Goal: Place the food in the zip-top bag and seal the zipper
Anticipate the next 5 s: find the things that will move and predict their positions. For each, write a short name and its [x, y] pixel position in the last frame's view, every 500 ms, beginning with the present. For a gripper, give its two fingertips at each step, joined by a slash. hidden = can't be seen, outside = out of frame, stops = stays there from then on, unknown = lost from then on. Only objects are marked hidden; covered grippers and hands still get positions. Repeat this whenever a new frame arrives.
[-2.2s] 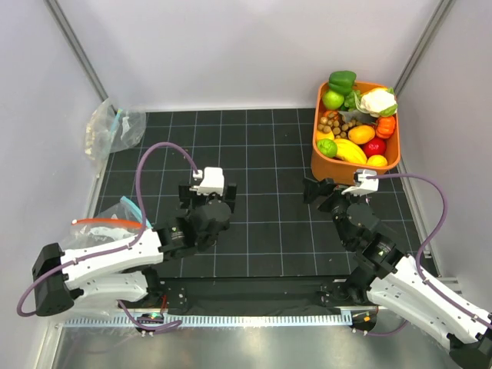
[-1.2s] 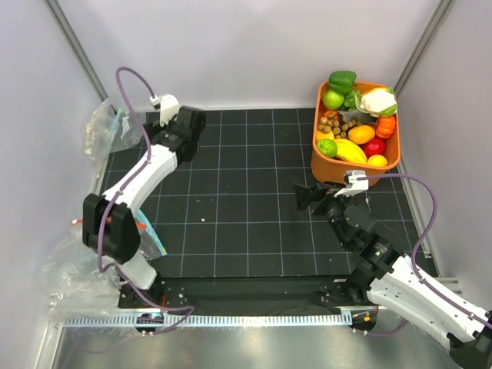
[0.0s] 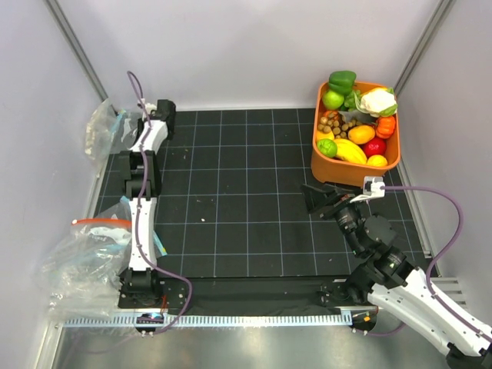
clear zip-top bag with blue zipper: [127, 129] [185, 120] [235, 131] [262, 174] [274, 181] [275, 185] [270, 187] [265, 189] stops
robot's left gripper: [137, 146]/[137, 146] [201, 120]/[201, 120] [243, 171]/[243, 171] [266, 194]/[267, 193] [274, 194]/[274, 194] [273, 199]/[274, 198] [247, 194]/[251, 193] [221, 189]/[244, 188] [234, 190]/[255, 195] [245, 196]/[250, 197] [246, 198]/[248, 199]
robot's right gripper: [302, 185]/[323, 185] [301, 185]/[323, 186] [309, 184]/[332, 186] [306, 185]/[330, 187] [306, 185]/[330, 187] [306, 185]/[330, 188] [304, 185]/[329, 188] [303, 186]/[327, 189] [290, 192]/[308, 195] [283, 197]/[293, 202] [280, 199]/[289, 204]

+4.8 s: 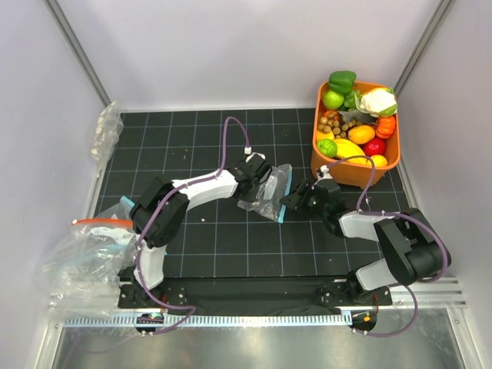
clear zip-top bag with blue zipper: [268, 191] [267, 191] [266, 189] [263, 187] [259, 193] [255, 196] [250, 199] [253, 200] [254, 200] [258, 200] [259, 197]
robot's left gripper: [246, 198]/[248, 198] [246, 199]/[247, 199] [245, 199]/[246, 200] [242, 196]/[244, 197] [226, 183]/[248, 186] [238, 187]/[261, 191] [243, 193]/[263, 196] [256, 194]/[256, 194] [257, 195]/[257, 195] [261, 195]/[261, 195] [249, 189]/[262, 192]
robot's right gripper: [281, 201]/[291, 206] [278, 199]/[285, 203] [278, 197]/[281, 198] [279, 194]/[279, 194] [271, 200]/[271, 200] [267, 204]/[267, 204] [262, 206]/[262, 206] [258, 209]/[266, 204] [267, 197]/[277, 194] [268, 199]/[275, 197] [274, 197]/[274, 197]

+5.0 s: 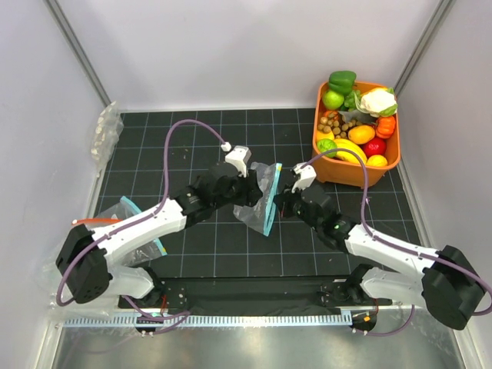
clear zip-top bag with blue zipper: [259, 198] [261, 195] [264, 193] [264, 192] [263, 192] [257, 192] [255, 192] [251, 194] [248, 195] [248, 194] [250, 192]
robot's left gripper: [250, 190]/[262, 193] [261, 198]/[269, 202] [264, 199]/[277, 206] [266, 197]/[274, 201] [255, 190]/[255, 190] [236, 177]/[236, 177] [247, 187]/[247, 187] [255, 194]/[255, 194] [246, 194]/[246, 194] [251, 195]/[251, 195] [259, 196]/[259, 196]
robot's right gripper: [274, 197]/[274, 197] [276, 195]/[276, 195] [275, 195]/[275, 195] [275, 195]/[275, 195] [277, 196]/[277, 196] [277, 197]/[277, 197] [270, 198]/[277, 197] [262, 199]/[275, 197] [258, 205]/[270, 203] [253, 204]/[264, 201] [256, 203]/[260, 202]

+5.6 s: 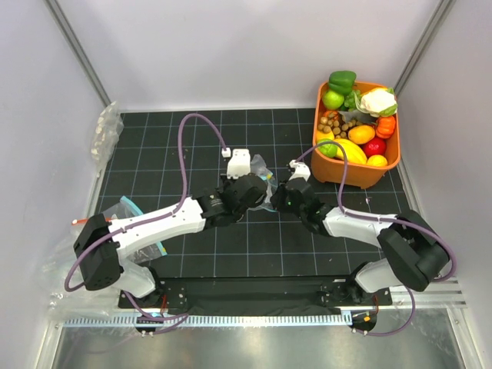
clear zip-top bag with blue zipper: [253, 189] [253, 191] [254, 192] [254, 194] [249, 196] [243, 198] [242, 199] [241, 200] [240, 200] stops
round bumpy green fruit: [327, 148] [327, 148] [327, 148] [327, 148] [327, 148] [327, 148] [328, 148] [328, 148] [312, 161] [292, 177] [272, 191]
robot's right gripper: [272, 198]/[277, 199] [267, 195]/[273, 195] [262, 196]/[277, 194] [257, 198]/[272, 194] [262, 194]/[274, 192] [293, 169]/[313, 172] [319, 131]/[344, 143] [319, 135]/[339, 150] [326, 135]/[340, 146] [315, 144]/[328, 153] [263, 181]/[275, 182]

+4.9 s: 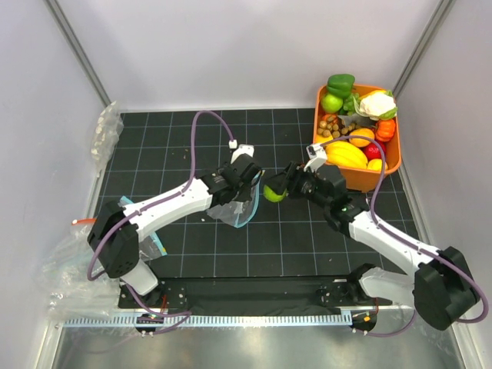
clear zip-top bag with blue zipper: [237, 201] [239, 201] [242, 200] [244, 197] [246, 194] stops
round bumpy green fruit: [274, 191] [264, 198] [256, 206] [246, 204] [237, 201] [237, 201] [237, 201] [238, 201] [240, 199] stops
robot's right gripper: [266, 180]/[279, 181] [248, 191]/[259, 190] [246, 195]/[263, 194] [253, 190]/[268, 189] [269, 179]/[284, 178] [322, 136]/[346, 145] [340, 118]/[360, 136] [339, 117]/[363, 130] [340, 119]/[365, 123] [341, 115]/[359, 112] [350, 117]/[350, 117]

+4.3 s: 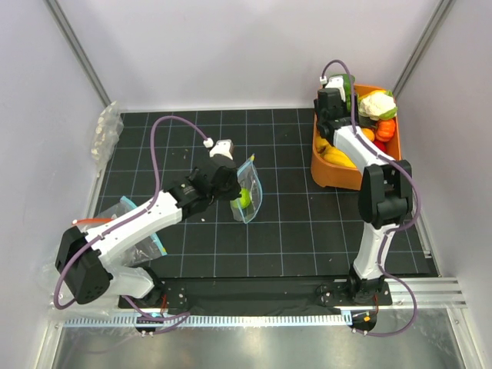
round bumpy green fruit: [241, 198] [241, 198] [241, 198] [241, 199] [241, 200] [239, 200] [239, 200] [240, 201] [237, 203] [235, 205] [234, 206]
grey toy fish: [358, 120] [357, 120] hidden hidden [317, 146] [271, 166] [268, 173] [265, 180] [260, 182] [255, 185] [251, 186]
white toy cauliflower: [377, 105] [377, 105] [365, 117] [352, 124] [340, 130] stops
robot's right gripper: [333, 120]/[356, 117] [353, 114]/[353, 114] [340, 112]/[340, 112] [343, 111]/[343, 111] [310, 157]/[310, 157] [286, 164]/[286, 164] [282, 168]/[282, 168] [278, 174]/[278, 174] [268, 175]/[268, 175] [262, 175]/[262, 175] [259, 179]/[259, 179]

